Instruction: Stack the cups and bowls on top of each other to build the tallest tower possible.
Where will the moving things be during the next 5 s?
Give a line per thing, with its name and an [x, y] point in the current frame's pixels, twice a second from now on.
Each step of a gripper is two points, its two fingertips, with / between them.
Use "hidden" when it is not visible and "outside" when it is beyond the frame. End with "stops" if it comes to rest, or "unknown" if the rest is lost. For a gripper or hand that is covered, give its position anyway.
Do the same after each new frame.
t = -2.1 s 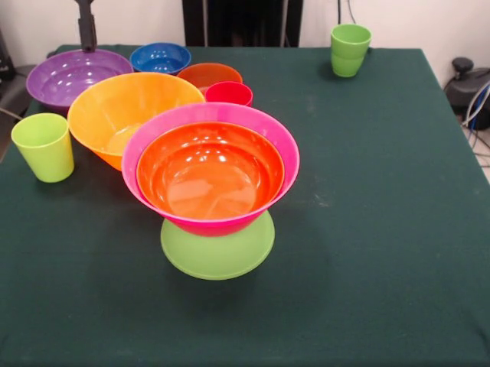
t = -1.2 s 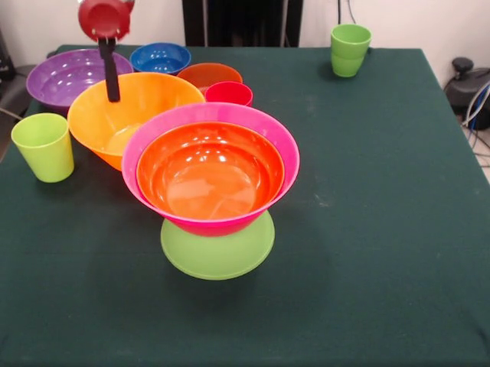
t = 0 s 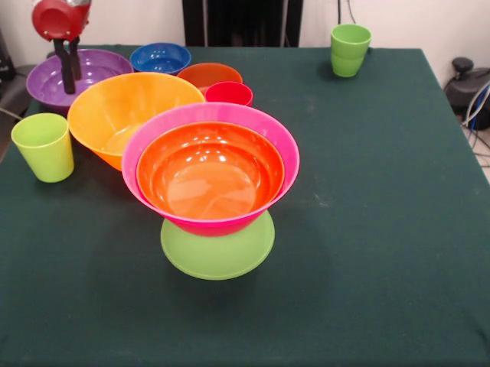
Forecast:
large yellow-orange bowl: [136, 121] [136, 121] [135, 117] [134, 112] [134, 111] [134, 111] [133, 110] [129, 105] [129, 100] stops
purple bowl: [80, 82] [80, 82] [78, 79] [76, 75] [76, 75] [76, 75] [76, 74] [77, 68] stops
gripper: [68, 88]/[73, 79] [86, 97]/[90, 87] [122, 105]/[123, 95] [134, 103]/[135, 93] [133, 91]/[134, 81] [123, 83]/[125, 74] [126, 84]/[128, 75] [137, 80]/[137, 71] [141, 71]/[142, 62] [132, 63]/[133, 54] [133, 62]/[134, 53]

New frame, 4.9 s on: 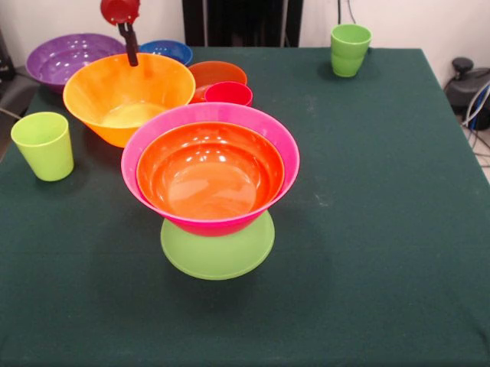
large yellow-orange bowl: [129, 100] [129, 100] [129, 100] [129, 99] [131, 95] [133, 88] [135, 91] [140, 95] [132, 93] [132, 88] [139, 86]
small blue bowl: [162, 61] [162, 61] [162, 61] [163, 60] [165, 58] [168, 53] stops
small translucent orange bowl: [214, 84] [214, 84] [214, 84] [215, 84] [217, 84] [220, 83] [221, 82] [224, 82] stops
gripper: [132, 62]/[134, 53] [138, 59]/[139, 50] [140, 54]/[141, 45] [144, 53]/[145, 43] [156, 55]/[156, 46] [159, 57]/[158, 48] [148, 54]/[147, 45] [137, 50]/[136, 41] [148, 55]/[147, 47] [153, 57]/[151, 49] [150, 53]/[150, 53]

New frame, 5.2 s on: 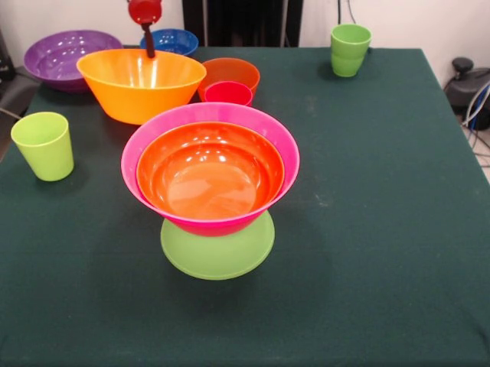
large yellow-orange bowl: [142, 86] [142, 86] [142, 91] [136, 90] [128, 87] [109, 86] [91, 78] [108, 67] [113, 65] [107, 67] [101, 70]
gripper: [149, 53]/[149, 53] [147, 53]/[147, 53] [130, 50]/[130, 50] [114, 46]/[114, 46] [97, 39]/[97, 39] [81, 25]/[81, 25] [81, 11]/[81, 11] outside [95, 1]/[95, 1] [128, 23]/[128, 23] [116, 40]/[115, 33]

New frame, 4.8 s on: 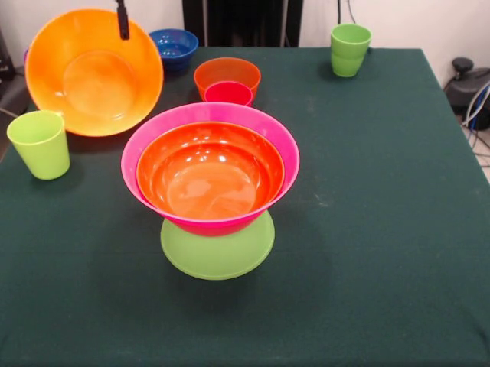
large yellow-orange bowl: [94, 73] [111, 67] [106, 68] [96, 72] [101, 70] stops
gripper: [121, 34]/[121, 32] [107, 47]/[107, 40] [88, 50]/[90, 43] [55, 43]/[60, 36] [43, 42]/[43, 42] [43, 44]/[44, 43] [28, 51]/[35, 43] [17, 55]/[25, 46] [16, 55]/[25, 47] [12, 60]/[21, 51] [15, 65]/[23, 57]

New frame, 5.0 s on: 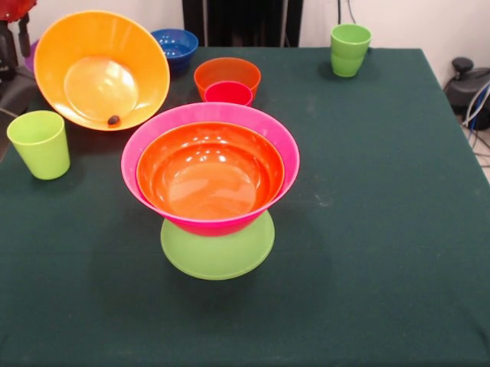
gripper: [13, 64]/[22, 55] [24, 64]/[24, 64] [45, 75]/[47, 74] [55, 86]/[66, 76] [62, 90]/[72, 79] [64, 94]/[74, 82] [54, 94]/[65, 83] [42, 86]/[54, 74] [25, 84]/[38, 73] [18, 94]/[31, 83] [28, 104]/[41, 92]

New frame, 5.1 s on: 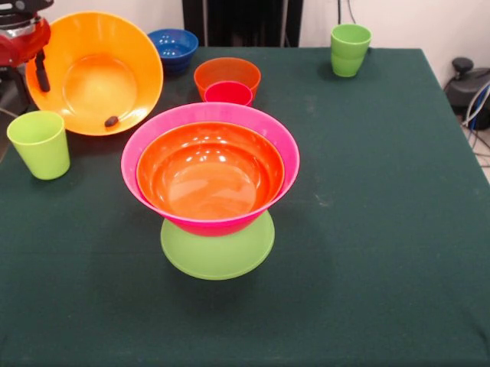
large yellow-orange bowl: [94, 73] [90, 75] [91, 75] [90, 75] [69, 78] [44, 80] stops
lime green cup: [40, 144] [40, 144] [40, 144] [39, 145] [30, 147] [14, 151] [6, 150] stops
small black rubber pad: [111, 122] [109, 122] [109, 122] [108, 123] [93, 125] [70, 128] stops
gripper: [28, 104]/[41, 92] [30, 97]/[30, 97] [37, 90]/[37, 90] [29, 91]/[42, 78] outside/[9, 77] outside outside outside outside outside/[7, 87] [31, 138]/[40, 122]

